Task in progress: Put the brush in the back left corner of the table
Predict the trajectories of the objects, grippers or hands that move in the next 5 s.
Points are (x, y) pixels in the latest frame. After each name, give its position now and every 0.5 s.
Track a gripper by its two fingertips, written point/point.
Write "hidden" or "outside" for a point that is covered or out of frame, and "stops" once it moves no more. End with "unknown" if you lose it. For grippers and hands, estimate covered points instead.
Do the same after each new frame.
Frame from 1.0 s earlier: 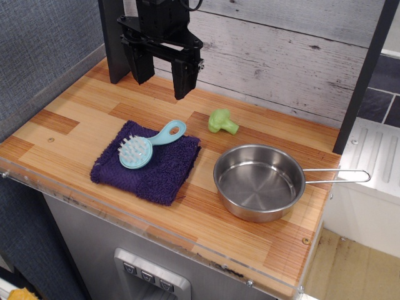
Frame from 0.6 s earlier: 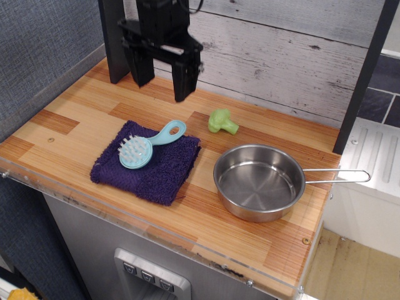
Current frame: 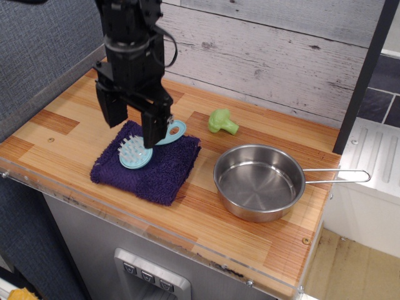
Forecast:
light blue brush: (151, 144) (151, 144) (151, 144) (149, 138) (144, 107) (110, 83) (119, 95) (122, 96) stops
black robot gripper: (116, 126)/(152, 147) (119, 131)/(154, 152) (123, 144)/(156, 163) (122, 140)/(153, 158) (118, 108)/(148, 123) (85, 85)/(117, 98) (96, 97)/(125, 109) (100, 98)/(131, 111) (111, 61)/(144, 74) (122, 74)/(159, 88) (133, 88)/(174, 103)

